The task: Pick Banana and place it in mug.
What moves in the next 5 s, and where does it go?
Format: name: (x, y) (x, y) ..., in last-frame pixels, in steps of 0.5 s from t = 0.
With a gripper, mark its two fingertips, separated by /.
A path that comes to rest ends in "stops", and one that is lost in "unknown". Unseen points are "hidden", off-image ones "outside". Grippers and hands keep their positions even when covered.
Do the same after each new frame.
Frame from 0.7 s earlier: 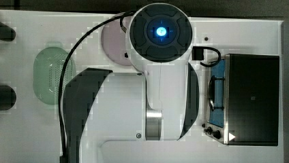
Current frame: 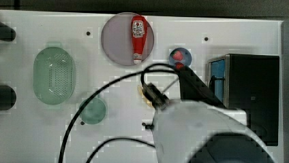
gripper: (180, 123)/(155, 96) (164, 105)/(145, 89) (160, 105)/(141, 96) (159, 98)/(142, 90) (158, 102)/(141, 95) (152, 97)/(142, 92) (152, 94)/(143, 90) (156, 104)/(147, 100) (157, 90)/(144, 84) (123, 98)/(111, 91) (82, 105)/(72, 99)

